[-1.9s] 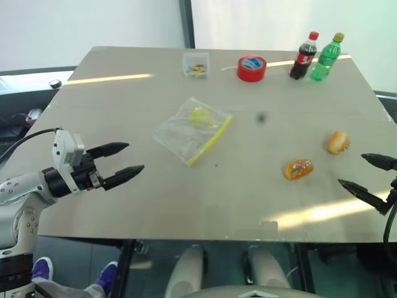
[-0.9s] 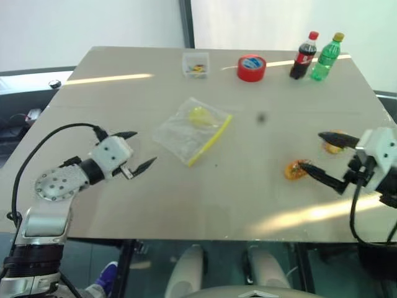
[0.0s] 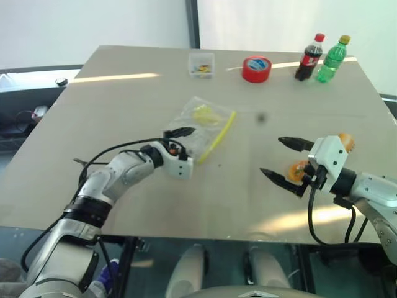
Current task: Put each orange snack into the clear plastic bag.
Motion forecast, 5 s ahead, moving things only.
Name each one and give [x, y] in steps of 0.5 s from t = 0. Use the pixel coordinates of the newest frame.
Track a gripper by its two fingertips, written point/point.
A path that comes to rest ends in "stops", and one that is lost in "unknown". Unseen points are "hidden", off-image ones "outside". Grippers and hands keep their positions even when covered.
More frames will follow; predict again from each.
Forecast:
clear plastic bag with yellow zipper: [198, 129] [202, 125] [211, 124] [209, 133] [210, 132] [213, 125] [217, 120] [222, 116] [223, 115] [223, 119] [223, 122]
orange bun with cream filling: [344, 144] [340, 142] [336, 141] stops
left gripper: [195, 129]/[190, 155] [196, 137]/[193, 141] [193, 122]/[188, 127] [191, 127]/[186, 131] [192, 127]/[187, 131] [198, 120]/[194, 126] [202, 112]/[203, 125] [207, 105]/[213, 124] [211, 108]/[214, 119] [210, 111]/[212, 120] [210, 114]/[210, 120]
right gripper: [278, 138]/[260, 168] [274, 133]/[256, 163] [258, 115]/[243, 144] [252, 105]/[240, 134] [248, 115]/[240, 136] [251, 114]/[252, 120] [250, 112]/[251, 117] [250, 109]/[250, 114] [248, 109]/[247, 113] [241, 111]/[241, 115] [235, 114]/[234, 117]

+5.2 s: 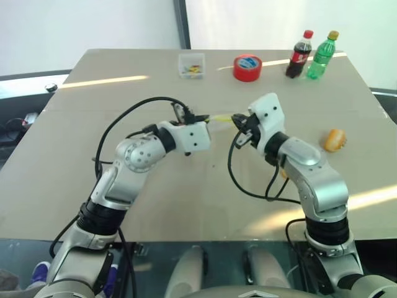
clear plastic bag with yellow zipper: [223, 123] [226, 125] [223, 125] [220, 122] [218, 119] [216, 116] [216, 115] [223, 112] [228, 110] [228, 124] [226, 141]
orange bun with sprinkles: [295, 169] hidden hidden [295, 169] [295, 169] [295, 169] [287, 159] [254, 129] [241, 121] [239, 132] [238, 146]
left gripper: [210, 115]/[209, 120] [215, 122]/[214, 127] [217, 129]/[215, 135] [203, 125]/[202, 129] [201, 123]/[201, 127] [199, 121]/[199, 125] [199, 119]/[199, 123] [213, 124]/[212, 130] [218, 132]/[216, 137] [218, 137]/[215, 143] [220, 140]/[216, 146]
right gripper: [233, 115]/[231, 118] [232, 122]/[230, 124] [239, 131]/[236, 138] [253, 113]/[241, 140] [270, 131]/[258, 150] [286, 148]/[275, 161] [291, 154]/[281, 159] [257, 125]/[251, 130] [245, 116]/[241, 121] [244, 128]/[240, 131] [242, 144]/[238, 146]

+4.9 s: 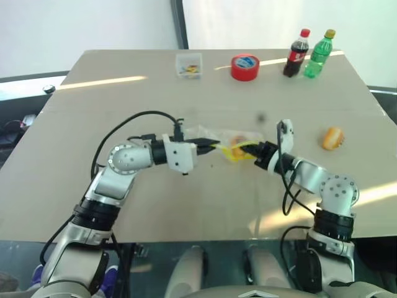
clear plastic bag with yellow zipper: [225, 142] [230, 135] [241, 133] [242, 131] [243, 129] [242, 125] [242, 124] [241, 123] [241, 120] [240, 115] [226, 120]
orange bun with sprinkles: [239, 147] [234, 142] [247, 136] [249, 136] [247, 136] [237, 136] [234, 136] [230, 137] [227, 134] [225, 130] [219, 129]
orange bun with cream filling: [333, 138] [333, 138] [334, 139] [335, 139] [337, 138] [338, 138] [337, 138] [337, 138] [322, 128] [298, 109] [265, 124]
left gripper: [220, 142]/[216, 147] [220, 133]/[216, 139] [223, 120]/[221, 125] [224, 115]/[222, 120] [220, 111]/[220, 117] [225, 102]/[224, 107] [227, 101]/[226, 106] [216, 103]/[216, 108] [213, 97]/[214, 103] [212, 90]/[212, 96] [213, 101]/[213, 107]
right gripper: [244, 145]/[239, 148] [236, 137]/[230, 140] [259, 135]/[238, 140] [260, 128]/[239, 136] [258, 120]/[235, 128] [248, 111]/[227, 122] [256, 116]/[237, 138] [328, 124]/[307, 143] [327, 119]/[310, 130] [304, 106]/[290, 110] [270, 120]/[259, 129]

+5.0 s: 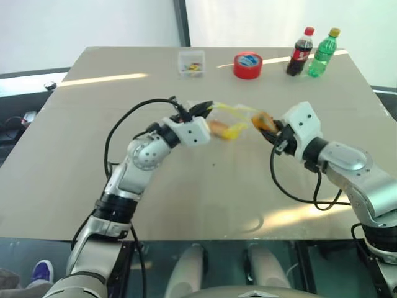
clear plastic bag with yellow zipper: [226, 120] [225, 121] [223, 121] [227, 106] [220, 96] [226, 131] [223, 131] [225, 138] [226, 137] [224, 131] [225, 130]
orange bun with sprinkles: [219, 129] [219, 130] [217, 133] [216, 122] [214, 102] [228, 130] [226, 129] [224, 137] [226, 135] [220, 129] [222, 130]
orange bun with cream filling: [265, 124] [261, 119] [249, 118] [263, 103] [273, 124] [259, 153] [249, 147] [239, 141] [240, 135] stops
left gripper: [213, 101]/[213, 107] [213, 107]/[213, 112] [215, 111]/[214, 117] [205, 81]/[205, 86] [213, 84]/[212, 90] [209, 138]/[207, 143] [211, 137]/[209, 143] [215, 147]/[213, 151] [212, 143]/[211, 148] [206, 131]/[206, 136] [212, 132]/[212, 137]
right gripper: [270, 120]/[259, 129] [267, 115]/[256, 124] [255, 116]/[243, 123] [270, 101]/[257, 105] [279, 121]/[266, 125] [264, 150]/[253, 156] [256, 143]/[244, 149] [247, 143]/[239, 147] [252, 130]/[234, 145] [257, 125]/[243, 149] [219, 122]/[213, 142]

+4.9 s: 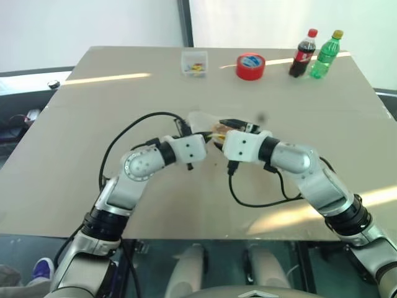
clear plastic bag with yellow zipper: [225, 130] [225, 130] [225, 129] [225, 129] [225, 129] [225, 128] [231, 127] [233, 111] [242, 85] [231, 147] [230, 150]
orange bun with sprinkles: [221, 130] [222, 130] [223, 129] [223, 129] [223, 129] [222, 129] [222, 129] [228, 128] [239, 79] [227, 137] [228, 137]
orange bun with cream filling: [239, 134] [239, 134] [239, 134] [239, 133] [239, 133] [239, 132] [242, 130] [254, 124] [261, 78] [246, 138] [246, 139]
left gripper: [212, 132]/[212, 137] [213, 132]/[212, 136] [214, 131]/[212, 136] [214, 130]/[213, 135] [214, 130]/[213, 135] [213, 122]/[212, 128] [210, 120]/[209, 126] [206, 85]/[206, 91] [214, 97]/[214, 101] [203, 152]/[207, 163] [159, 141]/[175, 166]
right gripper: [219, 121]/[213, 142] [217, 124]/[214, 139] [216, 128]/[214, 136] [215, 130]/[214, 135] [215, 130]/[214, 135] [229, 128]/[228, 133] [263, 127]/[262, 131] [280, 87]/[279, 93] [290, 100]/[290, 104] [281, 157]/[273, 171] [323, 158]/[303, 183]

